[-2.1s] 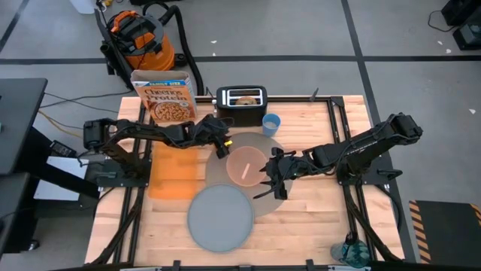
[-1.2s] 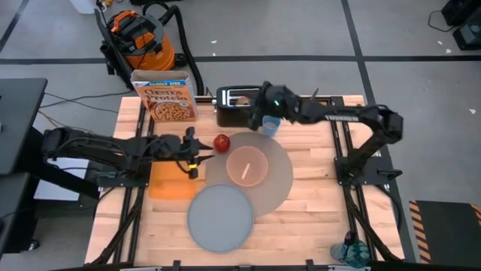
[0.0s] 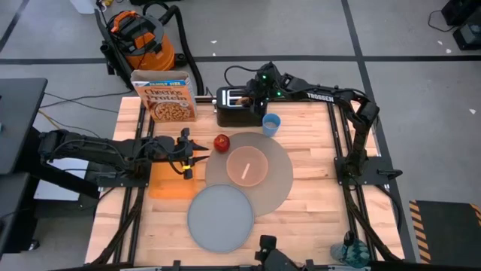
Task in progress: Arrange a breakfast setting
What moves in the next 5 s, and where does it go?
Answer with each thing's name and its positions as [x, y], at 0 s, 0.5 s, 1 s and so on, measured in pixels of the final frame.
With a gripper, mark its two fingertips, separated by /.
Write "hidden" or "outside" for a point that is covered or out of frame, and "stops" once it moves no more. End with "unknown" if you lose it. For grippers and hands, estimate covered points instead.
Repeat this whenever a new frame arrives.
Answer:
bagel half: [246, 104] [245, 104] [241, 102] [230, 160] [224, 201] [217, 218] stops
robot's left gripper: [209, 149]/[209, 156] [209, 150]/[209, 156] [209, 149]/[209, 156] [205, 145]/[205, 152] [203, 141]/[203, 148] [202, 141]/[203, 148] [202, 142]/[203, 149] [202, 142]/[203, 149] [202, 143]/[203, 149] [202, 151]/[203, 157] [203, 156]/[203, 163]
robot's right gripper: [241, 104]/[242, 99] [241, 99]/[241, 98] [239, 97]/[239, 95] [231, 157]/[230, 155] [221, 197]/[221, 196] [214, 208]/[215, 207] [215, 211]/[215, 205] [230, 197]/[229, 188] [265, 173]/[266, 164] [284, 220]/[280, 210] [317, 232]/[310, 223]

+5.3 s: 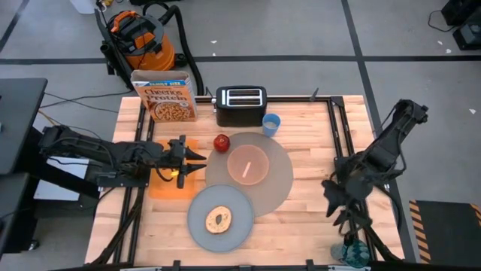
metal spoon: [349, 245] [349, 245] [349, 245] [349, 246] [349, 247] [349, 248] [354, 251] [361, 251] [370, 244] [379, 238] [334, 227]
robot's right gripper: [335, 227]/[328, 218] [354, 229]/[348, 222] [354, 235]/[347, 228] [357, 245]/[350, 239] [353, 244]/[350, 240] [355, 245]/[354, 245] [362, 251]/[361, 251] [368, 253]/[368, 252] [378, 242]/[377, 242] [389, 228]/[388, 228] [357, 211]/[357, 210]

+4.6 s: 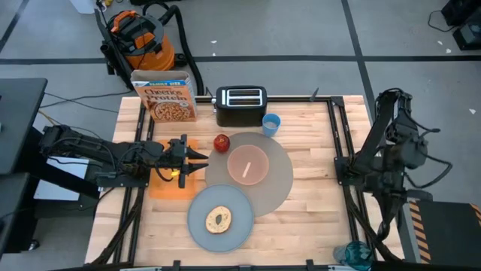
metal spoon: [380, 237] [327, 218] [296, 181] [298, 177] [299, 172] [310, 159] [302, 169] [296, 164] [292, 162] stops
robot's left gripper: [209, 158]/[209, 164] [208, 152]/[209, 159] [206, 148]/[208, 154] [208, 154]/[209, 160] [216, 166]/[217, 172] [217, 182]/[217, 188] [215, 188]/[214, 195] stops
robot's right gripper: [389, 226]/[388, 226] [345, 207]/[344, 206] [303, 170]/[303, 169] [296, 157]/[296, 157] [290, 154]/[290, 154] [307, 140]/[308, 141] [300, 146]/[301, 146] [290, 143]/[290, 143] [286, 137]/[289, 139] [291, 146]/[295, 145] [289, 159]/[294, 157]

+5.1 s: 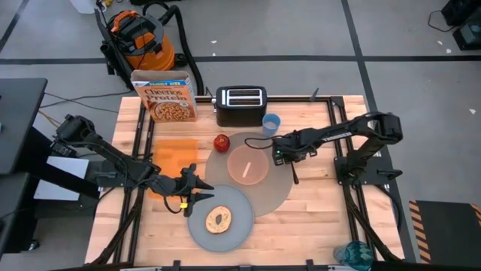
metal spoon: [292, 163] [287, 165] [282, 166] stops
Cheerios cereal box: [166, 96] [166, 96] [166, 96] [166, 96] [166, 96] [166, 96] [166, 96] [167, 95] [169, 94] [171, 92] [179, 107]
robot's left gripper: [214, 189]/[214, 196] [214, 189]/[214, 196] [214, 188]/[214, 195] [206, 178]/[205, 185] [191, 133]/[193, 139] [170, 81]/[172, 85] [173, 74]/[178, 83] [173, 84]/[176, 92] [177, 101]/[177, 102] [166, 87]/[166, 87] [167, 108]/[167, 108]
robot's right gripper: [288, 159]/[293, 158] [291, 159]/[291, 159] [281, 163]/[281, 163] [277, 164]/[280, 164] [274, 152]/[277, 151] [258, 153]/[260, 151] [252, 189]/[253, 183] [252, 200]/[253, 193] [253, 203]/[253, 197] [247, 184]/[249, 176] [237, 171]/[242, 154]

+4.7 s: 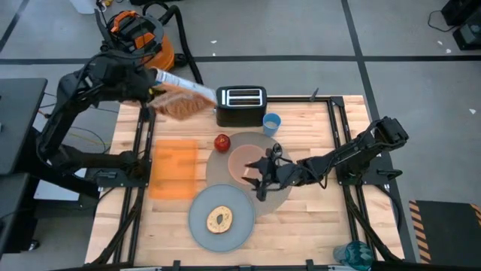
Cheerios cereal box: [171, 92] [184, 117] [196, 133] [209, 130] [220, 128] [219, 131] [225, 132] [245, 133] [267, 136] [283, 141] [287, 147]
robot's left gripper: [166, 92]/[166, 92] [165, 113]/[165, 113] [173, 124]/[173, 124] [178, 123]/[178, 123] [198, 126]/[198, 126] [198, 129]/[198, 129] [180, 123]/[178, 136] [167, 130]/[164, 143] [193, 145]/[193, 156] [211, 155]/[210, 165] [212, 153]/[210, 163]
robot's right gripper: [242, 177]/[245, 166] [234, 165]/[240, 146] [234, 162]/[236, 140] [237, 168]/[238, 145] [240, 146]/[244, 129] [241, 144]/[242, 132] [240, 146]/[242, 135] [269, 145]/[270, 134] [288, 142]/[288, 132] [307, 145]/[306, 134] [313, 151]/[310, 139]

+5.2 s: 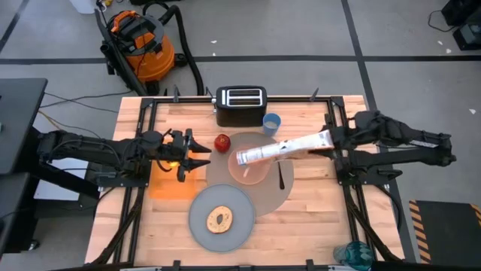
Cheerios cereal box: [286, 149] [275, 154] [274, 157] [271, 158] [269, 154] [271, 160] [273, 158] [274, 156] [280, 152] [290, 149] [300, 146]
robot's right gripper: [308, 153]/[305, 142] [300, 153]/[296, 142] [301, 155]/[296, 143] [296, 157]/[290, 146] [294, 150]/[288, 139] [298, 157]/[292, 146] [296, 157]/[290, 146] [301, 153]/[296, 142] [303, 153]/[300, 141] [311, 152]/[309, 141] [322, 149]/[320, 139]

